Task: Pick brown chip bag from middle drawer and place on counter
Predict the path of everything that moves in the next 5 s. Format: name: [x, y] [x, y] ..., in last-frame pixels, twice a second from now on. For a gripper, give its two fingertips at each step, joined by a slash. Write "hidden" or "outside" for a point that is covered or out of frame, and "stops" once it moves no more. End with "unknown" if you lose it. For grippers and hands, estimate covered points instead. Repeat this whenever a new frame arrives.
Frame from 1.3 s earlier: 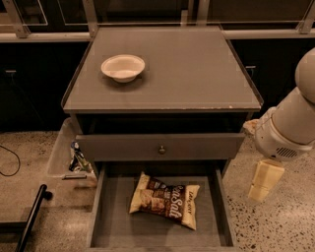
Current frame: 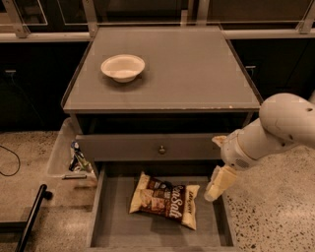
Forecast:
robot gripper: [207, 199]/[212, 139] [202, 198]/[208, 142] [197, 203]/[205, 147] [191, 206]/[198, 154] [187, 208]/[194, 158] [183, 210]/[191, 160] [177, 217]/[186, 166] [172, 220]/[181, 170] [169, 221]/[177, 172] [166, 223]/[175, 177] [164, 222]/[173, 181]

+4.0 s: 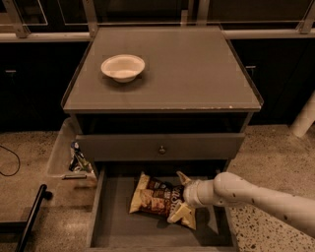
brown chip bag: [165, 201] [165, 201] [164, 201] [163, 202] [161, 202] [164, 199] [173, 193] [185, 185] [191, 181] [189, 185] [188, 188]
robot gripper: [169, 221]/[177, 172] [166, 223]/[175, 177] [164, 222]/[173, 181] [162, 217]/[170, 186] [162, 211]/[168, 189] [165, 206]/[170, 189] [175, 197]/[180, 183] [188, 187]/[193, 173] [192, 182]/[198, 168] [191, 186]/[196, 171] [191, 189]/[196, 173]

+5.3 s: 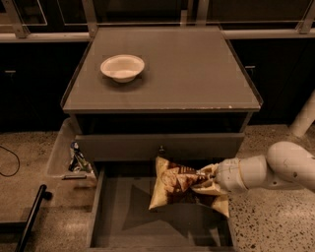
brown chip bag: [188, 187] [203, 163] [221, 136] [238, 114] [234, 109] [225, 93] [212, 66] [205, 59] [203, 59] [202, 61] [201, 64]
robot gripper: [191, 188]/[197, 172] [206, 166]/[211, 148] [223, 139]/[228, 119] [239, 116]/[246, 94] [236, 110]/[243, 88] [228, 95]/[235, 74] [215, 69]/[224, 48] [206, 61]/[215, 42] [205, 60]/[214, 42] [205, 63]/[215, 47] [205, 69]/[215, 54]

